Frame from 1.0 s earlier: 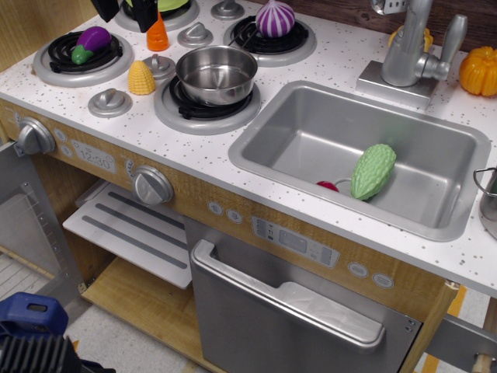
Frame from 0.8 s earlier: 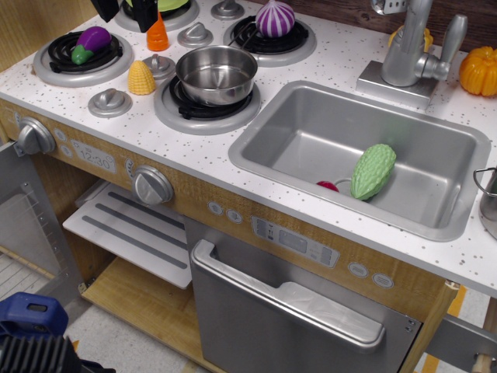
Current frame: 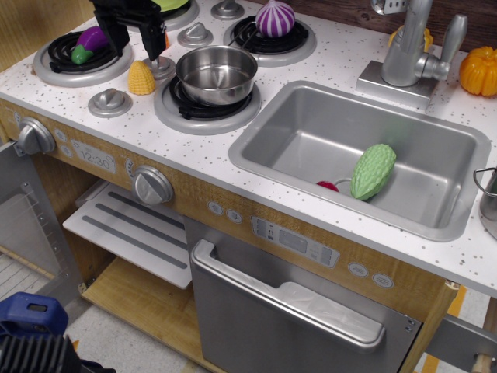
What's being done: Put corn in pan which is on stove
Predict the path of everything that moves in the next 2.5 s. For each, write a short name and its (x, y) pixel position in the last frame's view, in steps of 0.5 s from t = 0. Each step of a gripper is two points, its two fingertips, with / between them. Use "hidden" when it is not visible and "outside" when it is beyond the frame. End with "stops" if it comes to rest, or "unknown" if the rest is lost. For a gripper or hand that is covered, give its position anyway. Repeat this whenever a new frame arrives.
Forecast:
yellow toy corn: (141, 78) (141, 78) (141, 78) (139, 72) (144, 38) (165, 15)
black robot gripper: (119, 51)/(154, 60) (123, 65)/(157, 73) (123, 78)/(156, 85) (125, 79)/(150, 84) (129, 44)/(157, 49) (151, 19)/(181, 25)

